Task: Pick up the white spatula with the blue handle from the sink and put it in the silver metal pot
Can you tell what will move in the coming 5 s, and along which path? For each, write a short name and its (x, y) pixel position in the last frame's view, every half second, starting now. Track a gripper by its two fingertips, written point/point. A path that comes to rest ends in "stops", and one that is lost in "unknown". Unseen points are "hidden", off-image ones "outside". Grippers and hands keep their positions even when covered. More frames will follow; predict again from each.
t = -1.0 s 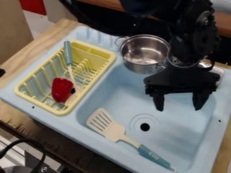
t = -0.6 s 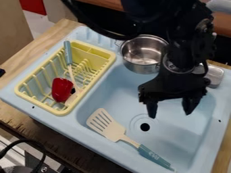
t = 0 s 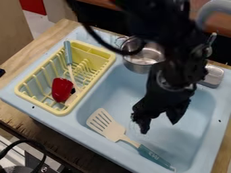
white spatula with blue handle: (128, 139) (128, 139) (128, 139) (128, 139) (130, 138) (134, 133) (139, 128) (142, 121) (147, 110) (150, 97) (154, 84)
black robot gripper: (144, 133)/(174, 124) (143, 148)/(169, 134) (144, 157)/(165, 140) (142, 155)/(162, 139) (146, 156)/(161, 142) (152, 153)/(161, 142) (156, 150)/(163, 140) (161, 146)/(168, 137) (168, 140)/(176, 130) (165, 124)/(175, 117) (162, 107)/(174, 103)

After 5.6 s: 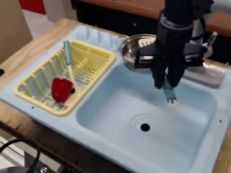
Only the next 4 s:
white spatula with blue handle: (158, 68) (153, 65) (148, 61) (146, 60) (147, 61) stops
black robot gripper: (159, 88)/(173, 87) (154, 83)/(168, 82) (149, 78)/(163, 76) (146, 76)/(163, 74) (143, 76)/(166, 73) (139, 75)/(171, 71) (138, 73)/(171, 68) (133, 69)/(167, 63) (130, 67)/(165, 60)

